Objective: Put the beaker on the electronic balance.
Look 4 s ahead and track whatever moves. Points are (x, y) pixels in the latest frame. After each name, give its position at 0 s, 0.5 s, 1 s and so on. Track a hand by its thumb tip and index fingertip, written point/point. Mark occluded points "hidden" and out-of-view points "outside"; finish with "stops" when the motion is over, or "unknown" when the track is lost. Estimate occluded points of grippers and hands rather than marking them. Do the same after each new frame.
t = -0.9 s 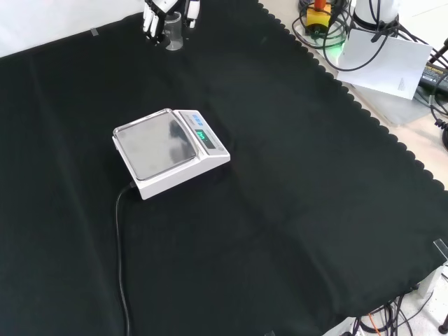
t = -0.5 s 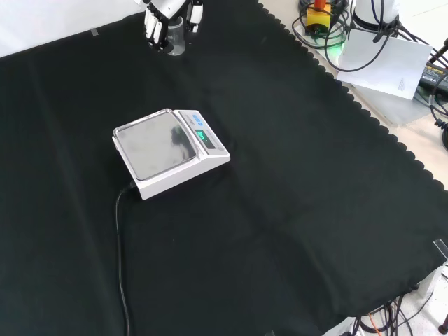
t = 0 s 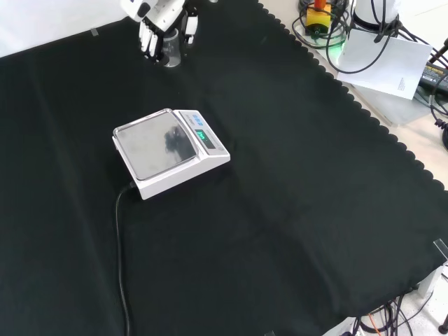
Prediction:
clear glass beaker: (170, 48) (158, 69) (159, 90) (160, 112) (159, 130) (162, 133) stops
white five-fingered robot hand: (187, 47)/(163, 60) (174, 68)/(150, 82) (174, 88)/(153, 103) (174, 108)/(155, 123) (173, 124)/(155, 139) (178, 123)/(152, 143) (185, 122)/(145, 145) (187, 106)/(139, 129) (180, 75)/(125, 92)

